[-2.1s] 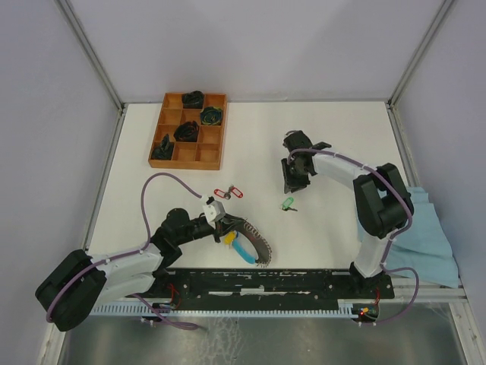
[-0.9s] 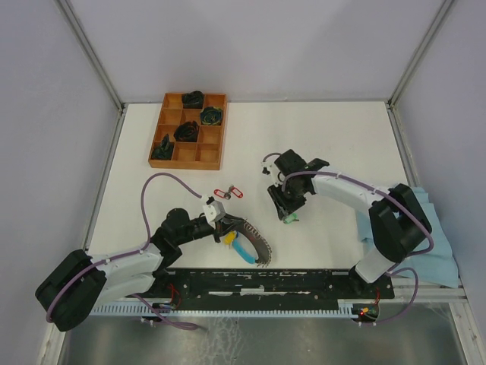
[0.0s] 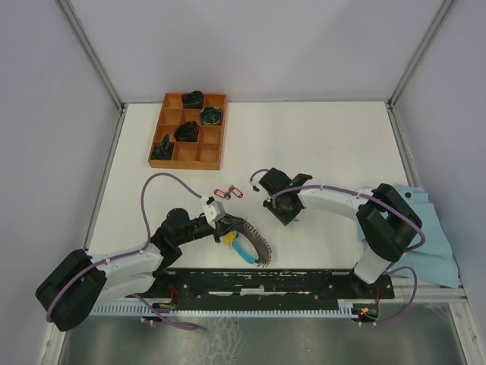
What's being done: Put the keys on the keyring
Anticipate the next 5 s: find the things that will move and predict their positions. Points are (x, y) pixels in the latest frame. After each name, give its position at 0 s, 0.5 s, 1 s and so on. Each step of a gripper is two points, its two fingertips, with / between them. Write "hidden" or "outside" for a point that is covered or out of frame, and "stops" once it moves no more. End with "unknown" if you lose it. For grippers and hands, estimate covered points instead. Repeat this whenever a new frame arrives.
large keyring with blue handle: (249, 243) (249, 243) (249, 243) (249, 243) (249, 243) (249, 243) (249, 243) (249, 243) (250, 242) (252, 237) (253, 228)
key with green tag: (292, 219) (292, 219) (288, 216) (285, 210) (284, 207) hidden hidden hidden hidden (279, 203) (272, 210)
robot's left gripper: (244, 220)/(244, 220) (244, 220)/(244, 220) (244, 220)/(244, 220) (244, 220)/(244, 220) (244, 220)/(244, 220) (244, 220)/(244, 220) (244, 221)/(244, 221) (244, 221)/(244, 221) (244, 220)/(244, 220) (248, 214)/(248, 214) (252, 212)/(252, 212)
robot's right gripper: (284, 222)/(287, 219) (285, 222)/(287, 220) (283, 217)/(283, 217) (281, 207)/(281, 207) (277, 202)/(279, 201) (275, 203)/(277, 202) (277, 202)/(278, 202) (278, 203)/(279, 203) (279, 204)/(279, 204) (278, 196)/(278, 196) (272, 206)/(272, 206)

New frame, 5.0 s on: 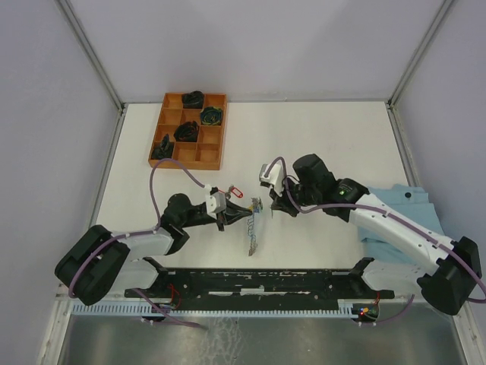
key with green tag: (272, 211) (267, 219) (263, 218) stops
robot's right gripper: (272, 206)/(272, 206) (268, 217)/(268, 217) (263, 215)/(263, 215) stops

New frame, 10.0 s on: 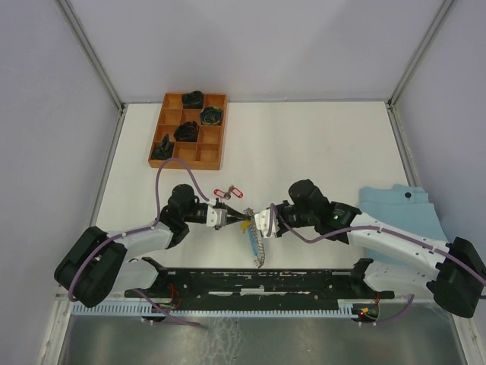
robot's left gripper: (251, 218)/(251, 218) (251, 218)/(251, 218) (251, 219)/(251, 219) (251, 219)/(251, 219) (251, 218)/(251, 218) (251, 217)/(251, 217) (251, 212)/(251, 212) (251, 207)/(251, 210) (250, 209)/(251, 216) (260, 211)/(260, 220) (262, 217)/(262, 220)

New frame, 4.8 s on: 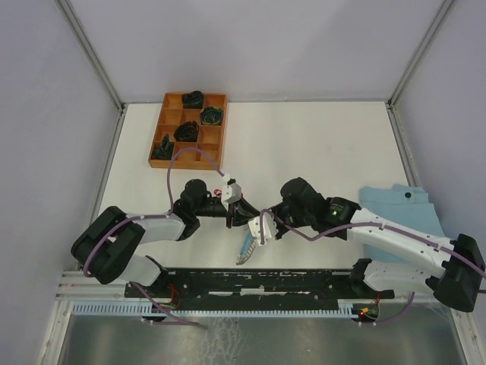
large keyring with blue handle: (248, 240) (248, 241) (252, 236) (256, 233) (258, 238) (259, 240) (260, 241) (261, 238) (261, 236) (265, 236) (273, 214)
robot's left gripper: (261, 215)/(261, 219) (262, 220)/(262, 220) (260, 211)/(260, 211) (258, 205)/(258, 205) (253, 203)/(255, 210) (257, 209)/(259, 217) (261, 216)/(261, 216) (260, 212)/(260, 212) (258, 211)/(258, 211) (246, 195)/(253, 206) (214, 183)/(235, 191)
robot's right gripper: (263, 218)/(263, 218) (262, 218)/(262, 218) (266, 214)/(266, 214) (256, 212)/(256, 212) (261, 212)/(261, 212) (261, 212)/(261, 212) (262, 213)/(262, 213) (266, 214)/(266, 214) (260, 214)/(260, 214) (270, 206)/(270, 206) (287, 190)/(287, 190)

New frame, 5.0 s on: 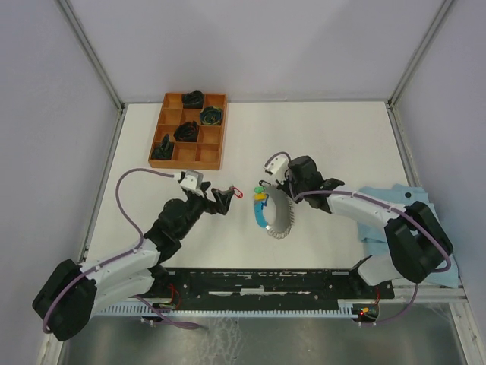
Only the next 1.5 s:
robot's left gripper: (211, 183)/(232, 189) (189, 185)/(211, 183) (173, 175)/(198, 177) (169, 178)/(195, 179)
robot's right gripper: (289, 189)/(289, 189) (296, 187)/(317, 179) (327, 173)/(357, 172) (339, 174)/(370, 174)

